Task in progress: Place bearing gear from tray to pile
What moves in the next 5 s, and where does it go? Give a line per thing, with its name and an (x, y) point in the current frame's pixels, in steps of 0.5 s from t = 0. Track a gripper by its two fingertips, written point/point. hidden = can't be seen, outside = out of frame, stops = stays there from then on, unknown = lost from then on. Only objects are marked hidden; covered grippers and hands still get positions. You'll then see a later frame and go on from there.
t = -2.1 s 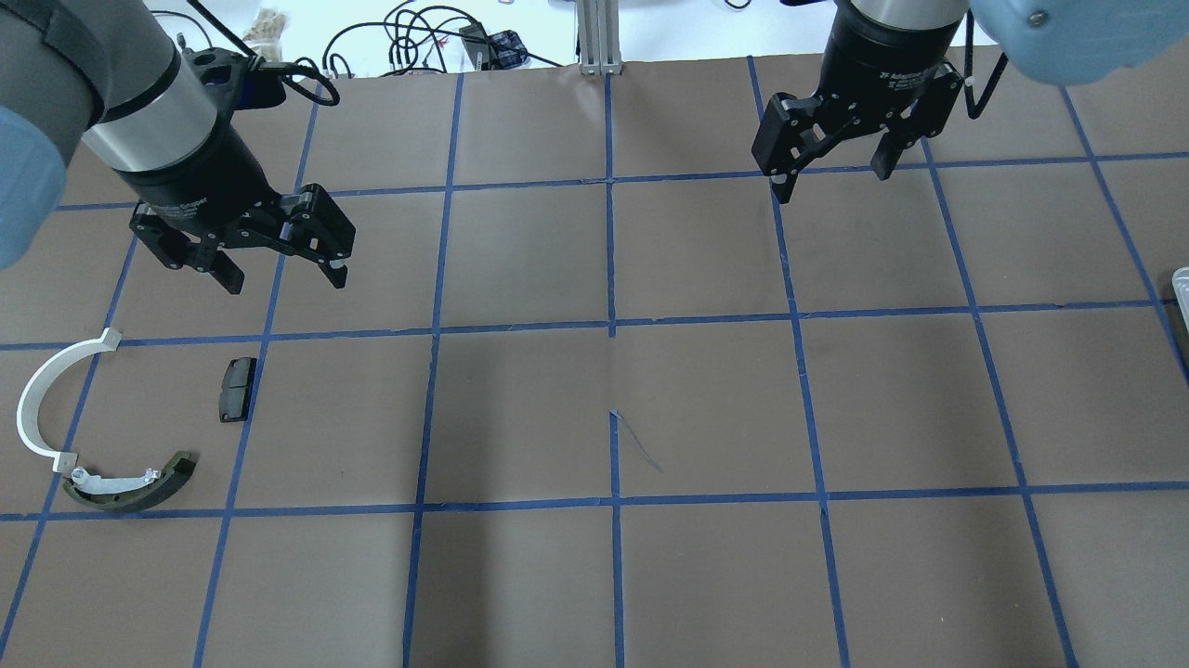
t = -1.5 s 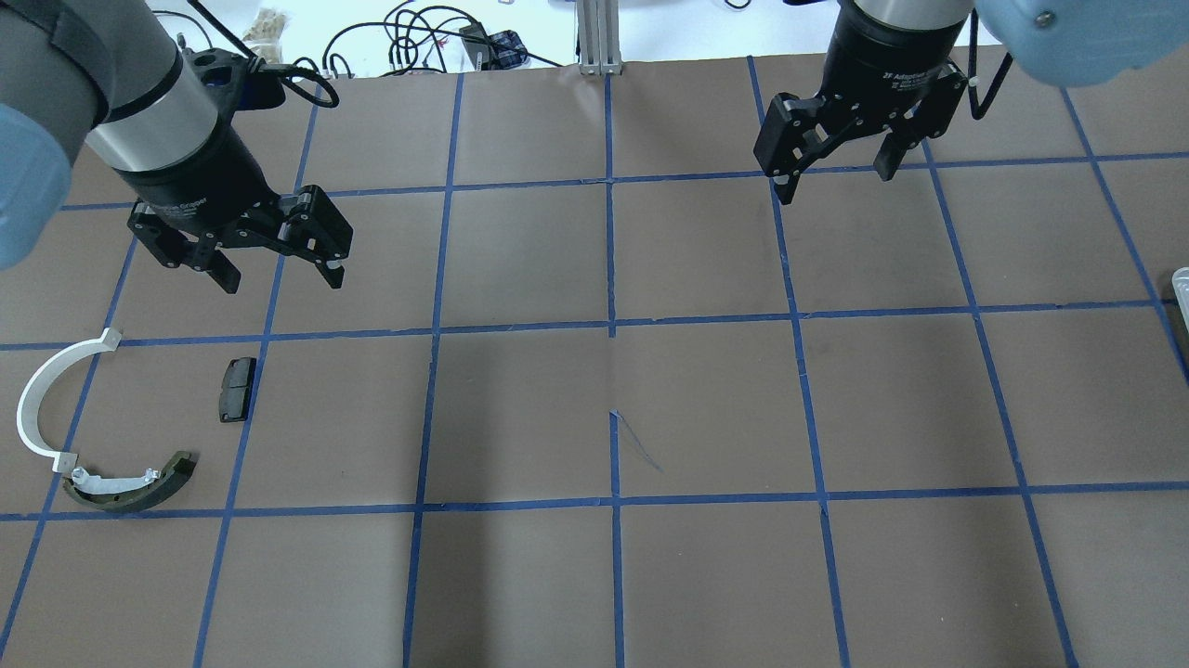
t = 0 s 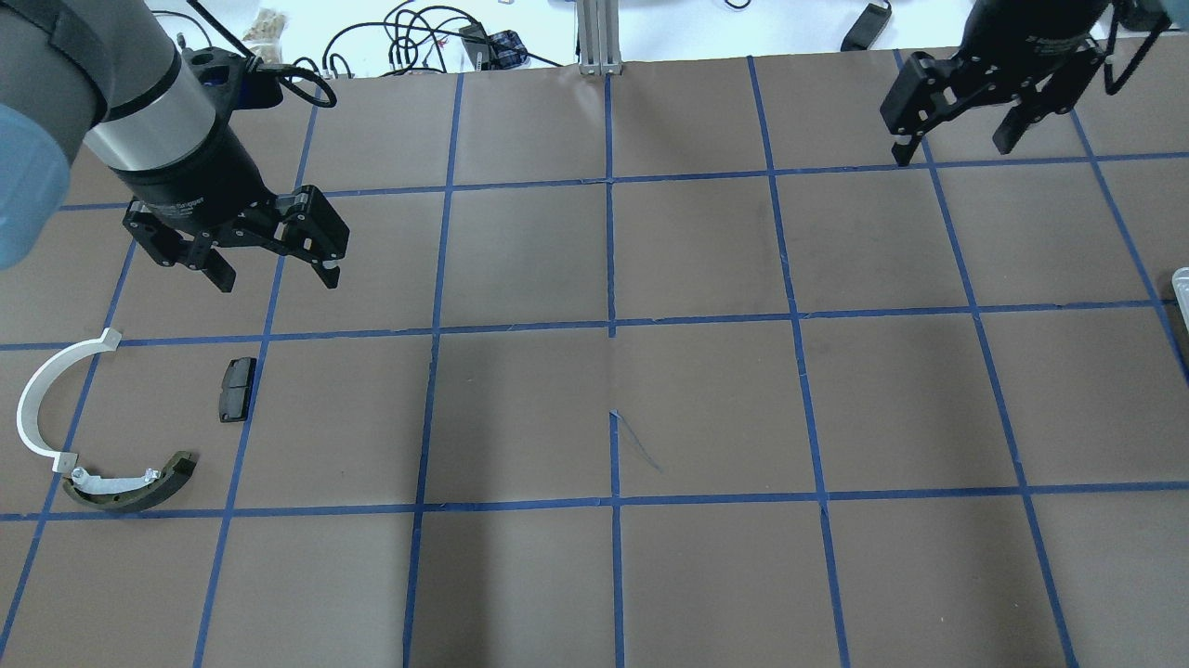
small black bearing gear: hidden hidden hidden hidden hidden hidden hidden hidden hidden (910, 262) (773, 304)
robot's right gripper: (902, 160)/(998, 149) (1080, 179)/(1170, 173) outside outside outside outside outside outside (1171, 286)/(1183, 285) (874, 258)/(885, 257) (642, 313)/(653, 314)

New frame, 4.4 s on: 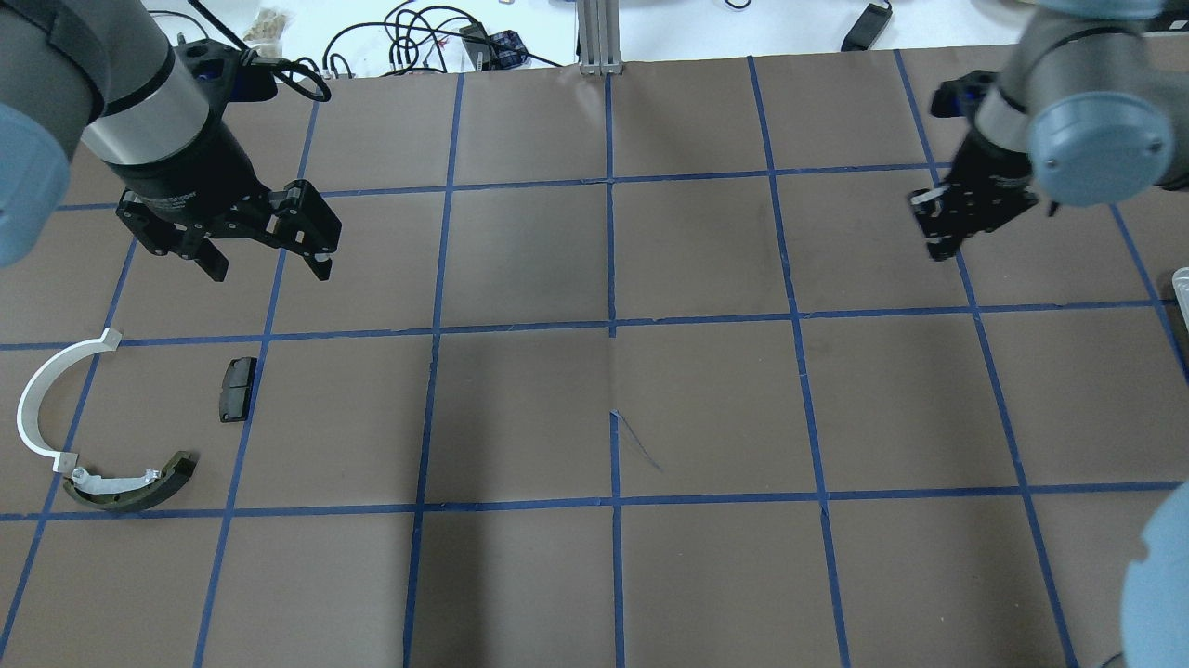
small black bearing gear: (940, 252) (803, 294) (666, 336) (565, 367) (565, 367) (565, 367) (565, 367) (565, 367) (565, 367) (565, 367) (535, 349)
robot's left gripper: (230, 274)/(325, 273) (230, 274)/(325, 273) (238, 282)/(330, 281) (243, 279)/(335, 278) (302, 290)/(385, 286) (422, 301)/(497, 298) (495, 323)/(563, 322) (529, 344)/(594, 345) (545, 353)/(588, 354) (544, 357)/(583, 359) (552, 369)/(571, 369)
robot's right gripper: (941, 252)/(952, 251) (683, 301)/(694, 301) (584, 346)/(596, 346) (593, 309)/(657, 315) (835, 251)/(906, 251) (1140, 269)/outside outside outside outside outside outside

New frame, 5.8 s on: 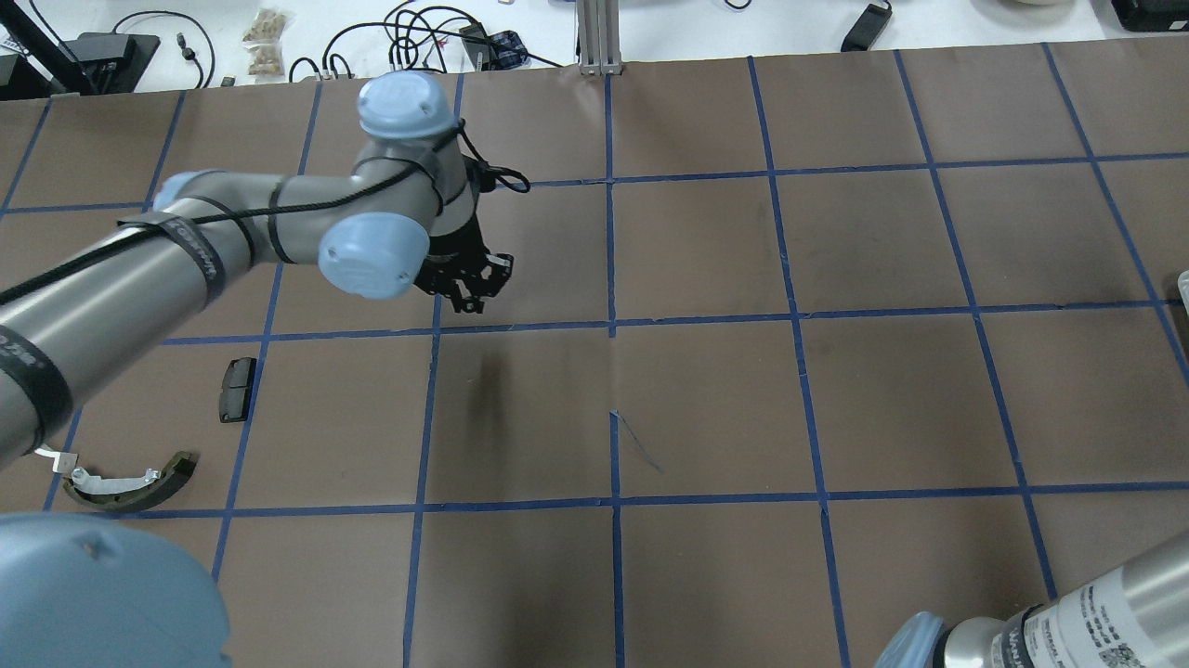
small black bearing gear: (468, 306) (304, 268) (185, 295) (154, 338) (159, 362) (172, 377) (183, 388) stops
small black bearing gear: hidden (1075, 249) (833, 268) (641, 333) (574, 360) (554, 368) stops
robot's left gripper: (463, 308)/(480, 309) (296, 269)/(313, 271) (177, 294)/(194, 297) (136, 341)/(151, 344) (154, 364)/(169, 367) (168, 383)/(182, 386) (162, 381)/(191, 387) (182, 348)/(236, 357) (272, 310)/(335, 318) (394, 305)/(460, 314) (493, 326)/(558, 338)
robot's right gripper: outside (1075, 248)/(1095, 245) (832, 266)/(852, 266) (623, 324)/(641, 329) (561, 358)/(580, 364) (589, 282)/(657, 298) (734, 198)/(811, 198) (792, 126)/(884, 124) (801, 129)/(895, 131) (813, 134)/(908, 136) (812, 143)/(906, 146)

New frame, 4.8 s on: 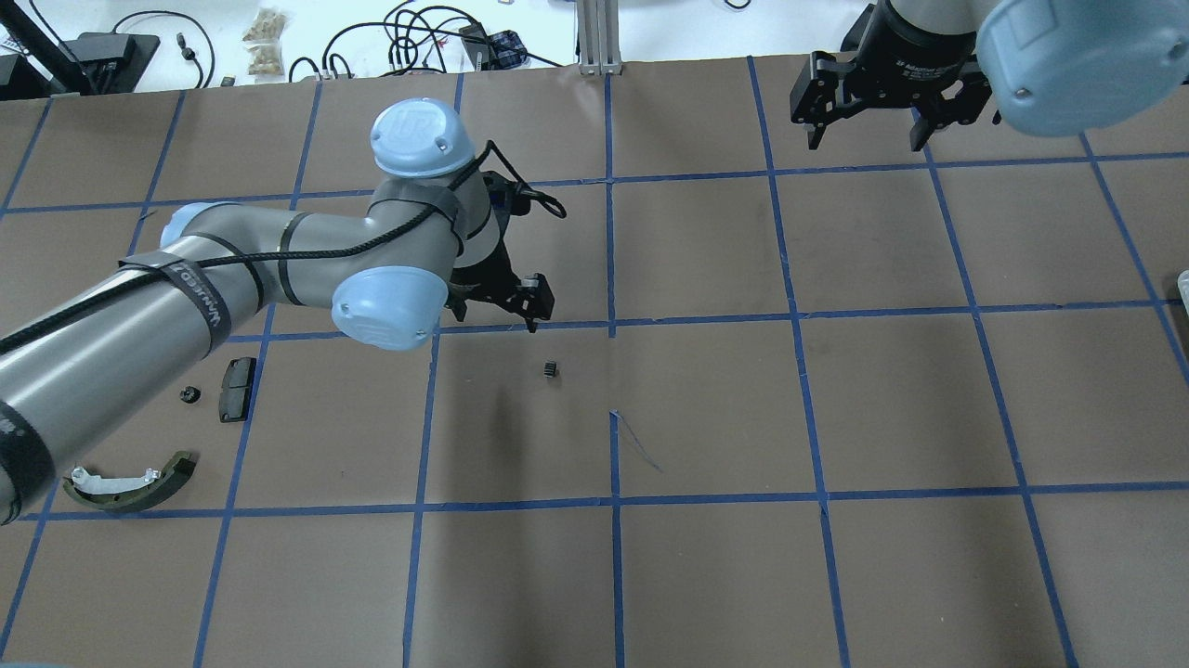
small black bearing gear: (550, 369) (550, 369) (550, 369) (548, 367) (522, 350) (395, 289) (209, 317) (157, 346) (172, 366) (184, 382) (184, 382)
robot's left gripper: (461, 316)/(527, 325) (514, 341)/(577, 354) (527, 356)/(578, 367) (545, 374)/(558, 377) (506, 336)/(516, 338) (332, 281)/(342, 281) (173, 316)/(182, 316) (150, 370)/(158, 370) (166, 386)/(174, 386) (162, 389)/(179, 389) (112, 364)/(163, 361)
robot's right gripper: (815, 141)/(910, 143) (804, 144)/(898, 146) (806, 128)/(902, 129) (802, 150)/(896, 151) (802, 159)/(895, 161) (811, 143)/(909, 144) (810, 146)/(908, 148) (810, 148)/(908, 149) (801, 156)/(899, 156) stops

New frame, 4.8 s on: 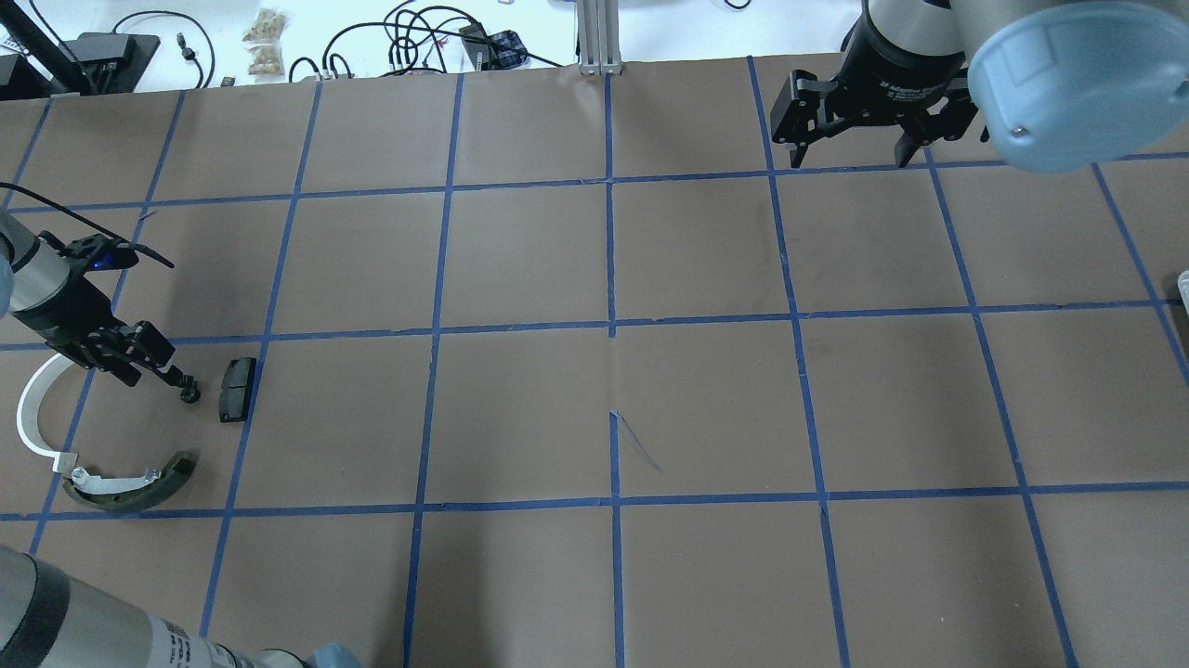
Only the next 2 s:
robot's left gripper: (139, 381)/(177, 380) (87, 315)/(146, 312) (160, 237)/(233, 241) (286, 246)/(370, 251) (306, 267)/(393, 274)

